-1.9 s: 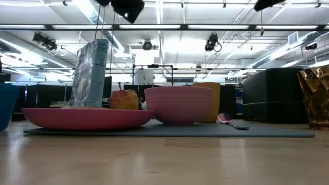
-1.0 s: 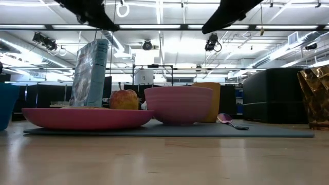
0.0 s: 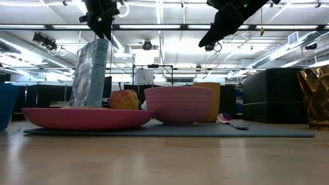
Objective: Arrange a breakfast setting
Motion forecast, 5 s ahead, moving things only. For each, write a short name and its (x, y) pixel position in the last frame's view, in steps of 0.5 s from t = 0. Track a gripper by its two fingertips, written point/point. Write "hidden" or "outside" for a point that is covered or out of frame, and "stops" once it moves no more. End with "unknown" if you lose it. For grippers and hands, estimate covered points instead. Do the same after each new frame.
light blue cereal bag: (88, 80) (89, 80) (88, 80) (87, 76) (91, 64) (99, 52) (112, 39) (125, 32) (126, 28) (133, 24) (160, 0)
robot's left gripper: (103, 40)/(110, 39) (104, 43)/(110, 42) (102, 38)/(108, 37) (97, 50)/(102, 50) (101, 50)/(102, 50) (111, 18)/(111, 18) (123, 0)/(123, 0) outside outside outside outside
robot's right gripper: (199, 45)/(199, 46) (200, 46)/(199, 46) (201, 46)/(199, 47) (202, 47)/(200, 48) (201, 46)/(199, 47) (166, 32)/(172, 28) (139, 36)/(151, 32) (140, 42)/(153, 39) (144, 41)/(149, 40) (149, 32)/(151, 32) outside

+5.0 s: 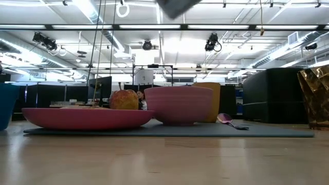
light blue cereal bag: (160, 0) (163, 0) (166, 0) (167, 0) hidden hidden hidden hidden hidden (221, 0) (242, 12)
robot's left gripper: outside outside outside outside outside outside outside outside outside (157, 17)/(153, 7) (149, 29)/(143, 18)

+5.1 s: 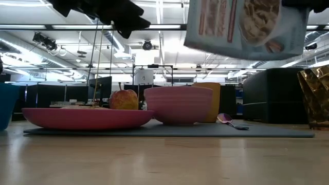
light blue cereal bag: (247, 14) (248, 24) (236, 31) (228, 34) (228, 34) (228, 34) (226, 34) (223, 33) (220, 33) (217, 33) (214, 34)
robot's left gripper: (149, 26)/(143, 14) (154, 32)/(150, 22) (157, 49)/(154, 40) (146, 49)/(143, 41) (141, 48)/(137, 40) (127, 46)/(123, 37) (121, 43)/(117, 34) (120, 43)/(116, 35) (120, 43)/(116, 35) (119, 39)/(115, 30) (120, 35)/(116, 26)
robot's right gripper: (282, 2)/(277, 8) (282, 9)/(275, 14) (271, 4)/(264, 9) (261, 4)/(255, 7) (261, 2)/(255, 6) (261, 2)/(254, 6) (260, 1)/(253, 5) outside/(252, 1) (253, 0)/(247, 4) outside/(244, 3) outside/(243, 3)

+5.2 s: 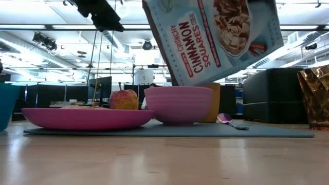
light blue cereal bag: (213, 34) (212, 35) (212, 36) (213, 37) (211, 33) (209, 29) (209, 28) (210, 27) (207, 27) (204, 30) (202, 32)
robot's left gripper: (123, 30)/(119, 20) (126, 22)/(121, 11) (126, 22)/(121, 12) (127, 21)/(121, 11) (129, 13)/(122, 1) (129, 10)/outside (129, 9)/outside (130, 8)/outside (130, 7)/outside (127, 11)/outside (127, 12)/(120, 0)
robot's right gripper: (247, 0)/(242, 4) (242, 6)/(236, 9) outside outside/(242, 3) outside outside/(242, 2) outside outside outside outside outside

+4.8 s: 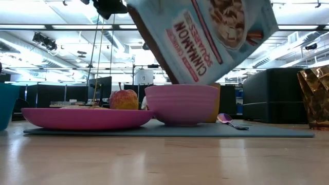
light blue cereal bag: (204, 32) (201, 33) (199, 33) (197, 33) (196, 33) (196, 33) (215, 30) (232, 17) (226, 8) (206, 0) (197, 0)
robot's left gripper: (127, 11)/outside (126, 9)/outside (123, 6)/outside (123, 6)/outside (124, 6)/outside (124, 6)/outside (118, 7)/outside (128, 20)/(123, 11) (127, 8)/outside outside outside

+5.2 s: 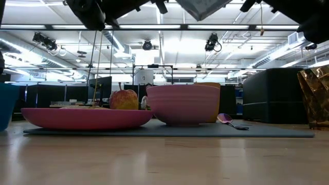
light blue cereal bag: (194, 0) (188, 0) (159, 20) (106, 60) (82, 76) (84, 76) (87, 77) stops
robot's left gripper: outside outside (143, 13)/(143, 13) (95, 65)/(96, 65) (74, 83)/(76, 83) (74, 88)/(83, 88) (79, 92)/(79, 92) (68, 92)/(76, 92) (63, 87)/(74, 84) (53, 92)/(61, 88) (80, 54)/(77, 46)
robot's right gripper: outside outside (225, 1)/(226, 12) (221, 9)/(223, 20) (195, 5)/(199, 17) (180, 8)/(186, 18) (180, 9)/(186, 20) (180, 8)/(185, 20) (183, 9)/(187, 22) (185, 12)/(188, 25) (188, 20)/(188, 30)

